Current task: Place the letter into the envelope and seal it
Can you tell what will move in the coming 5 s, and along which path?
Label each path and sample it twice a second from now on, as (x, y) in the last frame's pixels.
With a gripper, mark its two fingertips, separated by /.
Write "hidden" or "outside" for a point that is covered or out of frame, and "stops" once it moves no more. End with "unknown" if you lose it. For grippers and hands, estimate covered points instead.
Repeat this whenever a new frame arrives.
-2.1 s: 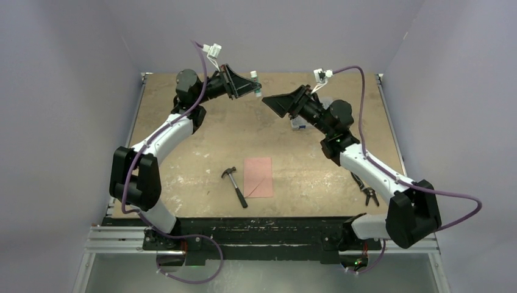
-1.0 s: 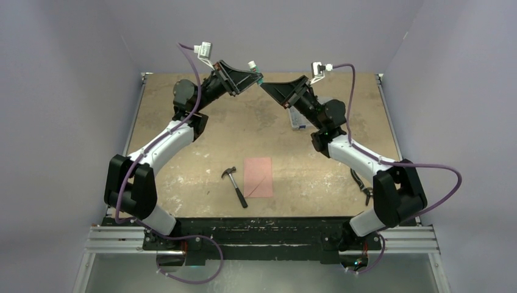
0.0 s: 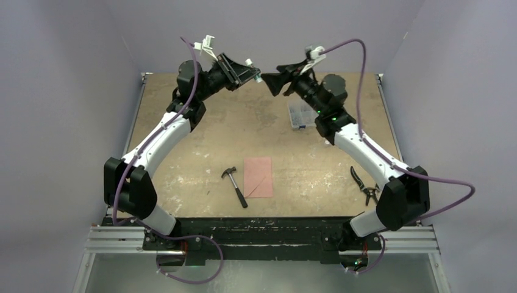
green and white glue stick: (254, 70) (253, 57) (251, 58) (250, 59) (247, 53) (247, 54) (251, 60) (251, 60) (251, 61) (249, 61) (249, 70)
robot's left gripper: (257, 71)/(258, 70) (257, 56)/(258, 56) (257, 57)/(257, 58) (256, 58)/(256, 59) (251, 53)/(251, 52) (251, 56)/(252, 54) (256, 60)/(256, 59) (256, 59)/(257, 59) (255, 61)/(256, 61) (254, 60)/(255, 60) (253, 72)/(254, 70)
robot's right gripper: (262, 74)/(276, 67) (270, 81)/(264, 79) (264, 72)/(258, 71) (258, 67)/(256, 68) (251, 61)/(251, 61) (247, 65)/(258, 57) (251, 74)/(257, 72) (254, 75)/(254, 78) (257, 72)/(257, 74) (256, 70)/(256, 70) (257, 78)/(257, 77)

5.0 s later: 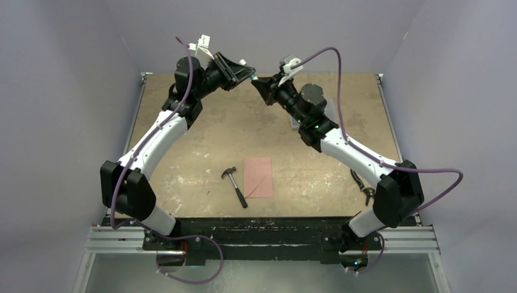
green and white glue stick: (249, 70) (248, 71) (251, 74) (257, 86) (258, 95) (258, 95) (257, 90) (257, 88) (255, 93) (243, 103) (240, 106)
robot's left gripper: (253, 72)/(254, 71) (253, 74)/(254, 72) (255, 74)/(257, 74) (261, 88)/(262, 90) (263, 94)/(263, 96) (262, 93)/(263, 96) (260, 86)/(262, 92) (261, 87)/(261, 88) (255, 92)/(257, 92) (239, 112)/(241, 112) (239, 113)/(242, 113)
robot's right gripper: (256, 78)/(257, 78) (257, 79)/(258, 78) (267, 77)/(283, 67) (257, 80)/(267, 72) (251, 81)/(258, 73) (252, 83)/(252, 82) (256, 76)/(257, 75) (259, 69)/(260, 68) (260, 71)/(278, 77) (313, 134)/(332, 141) (321, 143)/(335, 148)

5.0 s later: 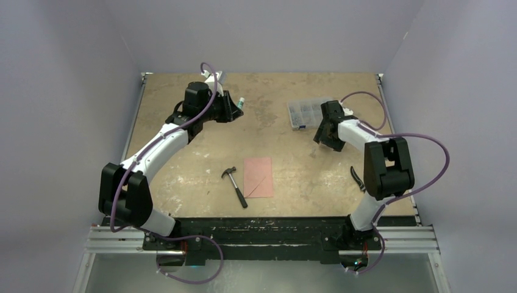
green and white glue stick: (240, 106) (240, 106) (240, 106) (244, 105) (253, 109) (263, 118) stops
small translucent cap: hidden (327, 142) (326, 143) (319, 136) (303, 125) (287, 117) (278, 118) (276, 117) (277, 115) stops
robot's left gripper: (239, 113)/(242, 113) (239, 113)/(242, 113) (239, 113)/(242, 113) (241, 113)/(243, 113) (258, 116)/(260, 117) (262, 123)/(264, 125) stops
robot's right gripper: (321, 142)/(335, 148) (324, 136)/(335, 141) (323, 139)/(330, 142) (324, 138)/(325, 139) (299, 115)/(300, 116) (287, 110)/(288, 111) (279, 114)/(280, 114) (277, 113)/(278, 113) (277, 110)/(278, 111) stops

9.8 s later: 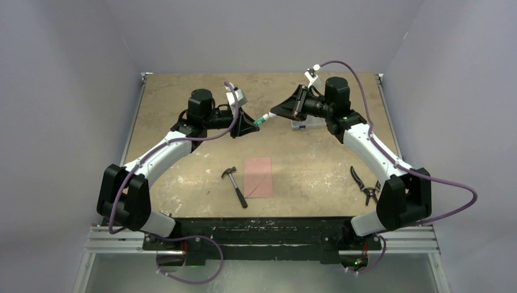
robot's right gripper: (272, 111)/(273, 111) (272, 109)/(272, 109) (270, 108)/(271, 109) (268, 113)/(268, 113) (266, 116)/(267, 116) (264, 117)/(265, 117) (259, 112)/(268, 115) (262, 109)/(271, 111) (266, 114)/(269, 114) (266, 117)/(268, 117) (263, 120)/(265, 120)

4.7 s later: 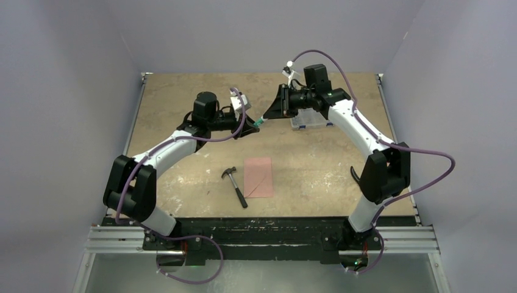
green and white glue stick: (259, 122) (258, 124) (256, 126) (259, 128) (264, 127) (264, 129) (263, 130) (264, 130) (265, 125) (264, 118) (272, 123)
small translucent cap: (264, 118) (263, 121) (261, 124) (265, 125) (270, 123) (270, 125) (268, 126) (267, 126) (267, 122) (266, 114) (275, 118)
robot's left gripper: (259, 126)/(260, 128) (257, 126)/(258, 129) (256, 128)/(257, 130) (260, 131)/(261, 134) (263, 131)/(264, 134) (263, 132)/(264, 135) (264, 133)/(265, 136) (266, 131)/(267, 134) (266, 126)/(268, 129) (266, 121)/(267, 123) (270, 124)/(271, 127)
robot's right gripper: (264, 117)/(266, 117) (262, 122)/(263, 122) (261, 125)/(262, 125) (265, 121)/(271, 123) (267, 117)/(276, 119) (266, 122)/(271, 123) (268, 127)/(269, 127) (266, 127)/(267, 127) (265, 124)/(266, 123) (264, 112)/(266, 112) (279, 91)/(290, 99)

